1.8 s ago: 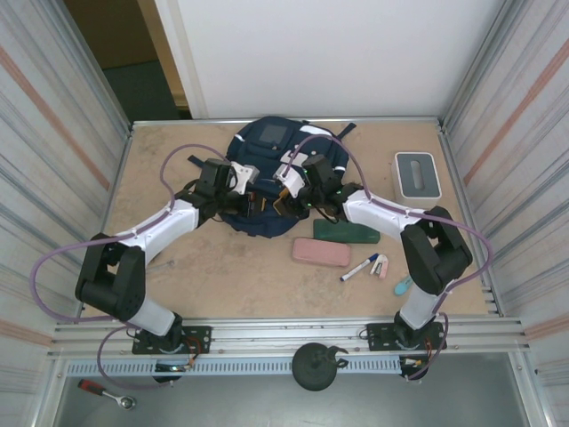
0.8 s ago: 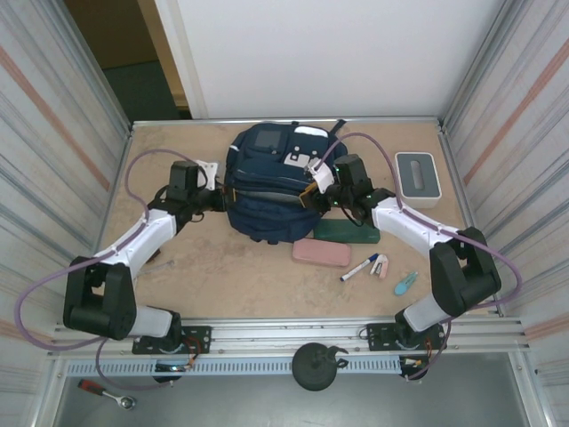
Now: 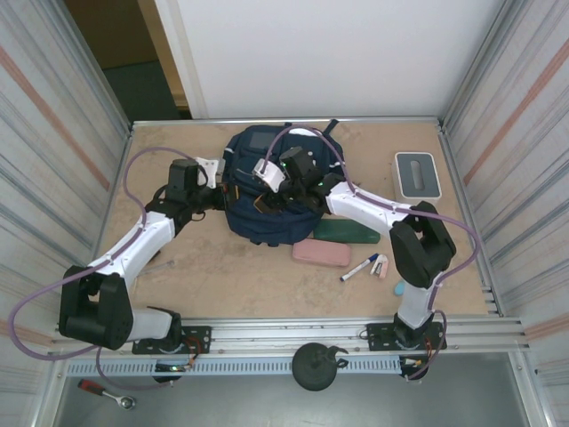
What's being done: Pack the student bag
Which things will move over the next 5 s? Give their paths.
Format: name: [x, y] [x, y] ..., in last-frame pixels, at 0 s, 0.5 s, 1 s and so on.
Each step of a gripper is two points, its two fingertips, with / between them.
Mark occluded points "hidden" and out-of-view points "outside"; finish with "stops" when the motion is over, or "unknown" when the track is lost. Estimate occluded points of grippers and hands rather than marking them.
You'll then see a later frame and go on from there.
robot's left gripper: [237, 191]/[238, 191] [224, 187]/[224, 187] [236, 175]/[236, 175] [228, 169]/[229, 169] [225, 165]/[226, 165] [217, 166]/[218, 166] [215, 161]/[218, 160] [197, 153]/[214, 155] [226, 150]/[242, 167] [262, 192]/[267, 217] [265, 197]/[267, 207]
robot's right gripper: [257, 201]/[266, 186] [265, 192]/[266, 191] [270, 181]/[271, 180] [270, 169]/[271, 168] [268, 152]/[269, 151] [271, 157]/[271, 156] [268, 157]/[268, 156] [270, 150]/[272, 147] [284, 154]/[291, 149] [326, 189]/[337, 187] [326, 195]/[337, 194]

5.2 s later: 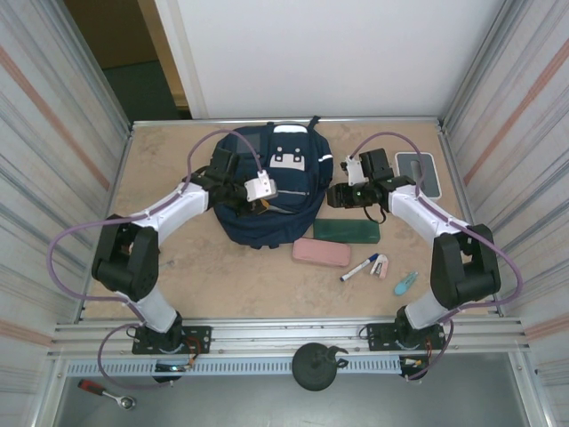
dark green case: [346, 231] [346, 230] [345, 228] [345, 225] [344, 217] [346, 211] [354, 214] [357, 216] [349, 213] [315, 201] [281, 189]
robot's left gripper: [266, 200]/[267, 205] [263, 184]/[263, 185] [258, 161]/[258, 162] [258, 161]/[258, 162] [259, 162]/[260, 163] [260, 164]/[260, 165] [260, 165]/[261, 166] [260, 165]/[261, 166] [261, 165]/[262, 166] [260, 138]/[261, 139] [264, 132]/[264, 133]
robot's right gripper: [329, 198]/[341, 197] [341, 204]/[360, 206] [345, 238]/[372, 246] [340, 218]/[364, 229] [332, 194]/[358, 204] [344, 204]/[370, 211] [340, 209]/[367, 215] [347, 224]/[375, 228] [351, 225]/[371, 228] [306, 215]/[324, 212] [267, 204]/[283, 204]

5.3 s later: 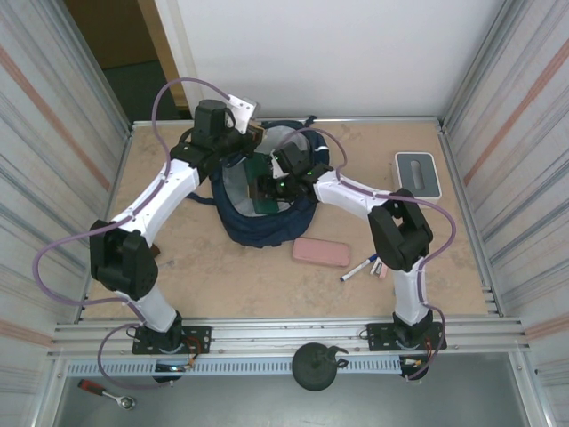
dark green case: [260, 182] [259, 184] [257, 184] [252, 174] [250, 168] stops
pink pencil case: [321, 252] [321, 252] [321, 252] [321, 252] [321, 252] [320, 254] [310, 262] [302, 251] [299, 226] [296, 200] [293, 186]
robot's left gripper: [262, 131]/[263, 131] [262, 132]/[262, 132] [262, 135]/[263, 136] [262, 139]/[263, 140] stops
robot's right gripper: [253, 193]/[270, 194] [256, 198]/[278, 199] [266, 213]/[281, 212] [256, 188]/[265, 188] [285, 213]/[309, 208] [309, 241]/[336, 238] [292, 267]/[317, 258] [294, 280]/[316, 265] [297, 275]/[314, 261] [296, 203]/[316, 197] [283, 188]/[302, 184]

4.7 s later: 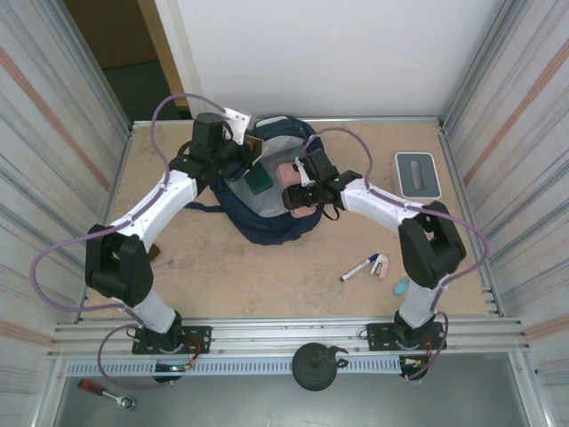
navy blue backpack: [269, 181] [269, 181] [269, 181] [269, 181] [268, 180] [267, 179] [266, 177] [267, 177] [271, 175] [276, 173] [277, 173]
pink pencil case: [295, 189] [291, 184] [289, 182] [288, 183] [286, 175] [284, 164] hidden hidden hidden hidden hidden
robot's left gripper: [262, 143]/[263, 143] [262, 143]/[263, 144] [262, 144]/[263, 144] [262, 145]/[263, 145] [262, 146]/[263, 146] [262, 146]/[263, 147] [271, 174]/[278, 177] [227, 172]/[245, 171] [237, 189]/[249, 185] [296, 213]/[308, 217] [253, 184]/[265, 203]
robot's right gripper: [288, 199]/[307, 194] [281, 183]/[300, 179] [286, 195]/[310, 191] [289, 211]/[296, 209] [289, 197]/[295, 196] [282, 173]/[290, 173] [315, 181]/[333, 183] [309, 192]/[328, 196] [316, 193]/[333, 196] [335, 156]/[351, 161] [324, 199]/[338, 202]

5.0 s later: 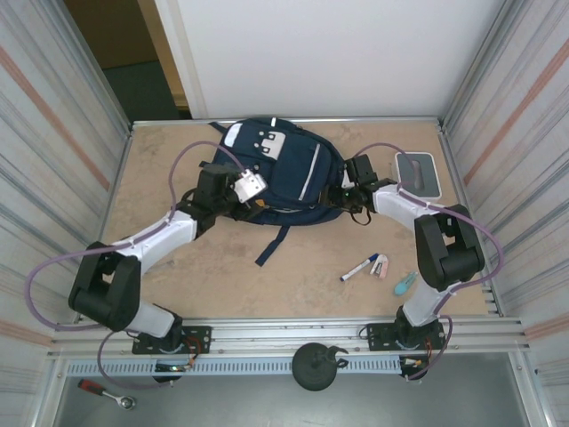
navy blue backpack: [277, 173] [280, 169] [283, 169] [282, 172] [287, 177] stops
robot's left gripper: [250, 183]/[262, 202] [248, 188]/[252, 208] [258, 189]/[259, 200] [261, 198]/[262, 199] [263, 203]/[264, 204] stops
robot's right gripper: [324, 199]/[338, 202] [338, 181]/[345, 183] [341, 174]/[352, 176] [322, 188]/[339, 189] [284, 209]/[299, 204] [285, 211]/[302, 207] [291, 206]/[301, 204] [295, 205]/[298, 205] [305, 208]/[308, 208] [317, 208]/[320, 208] [327, 206]/[329, 206]

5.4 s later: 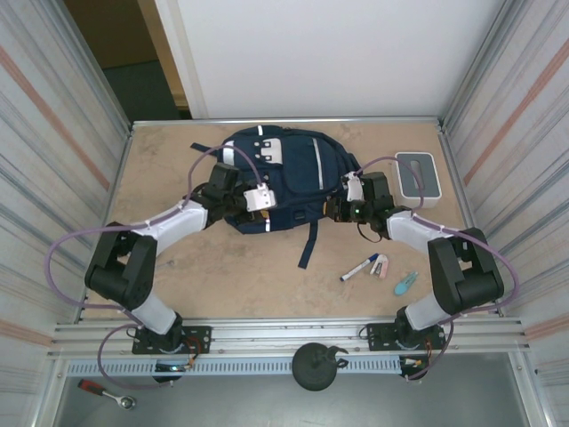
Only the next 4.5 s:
navy blue backpack: [286, 179] [284, 180] [283, 180] [276, 181] [274, 181] [271, 184] [269, 186] [266, 188] [260, 186] [258, 186]
small brown pouch: hidden [148, 252] [148, 252] hidden hidden hidden hidden [126, 245] stops
robot's left gripper: [264, 198]/[267, 213] [293, 200]/[294, 217] [287, 206]/[287, 207] [271, 207]/[271, 208] [266, 208]/[266, 209] [275, 202]/[277, 224] [300, 209]/[300, 218] [284, 214]/[284, 215] [254, 200]/[259, 216] [280, 203]/[284, 225]
robot's right gripper: [324, 207]/[326, 207] [315, 212]/[317, 212] [321, 214]/[323, 214] [338, 205]/[339, 205] [336, 206]/[337, 206] [325, 207]/[325, 207] [318, 211]/[319, 211] [329, 204]/[329, 204] [320, 197]/[320, 197] [312, 199]/[313, 199]

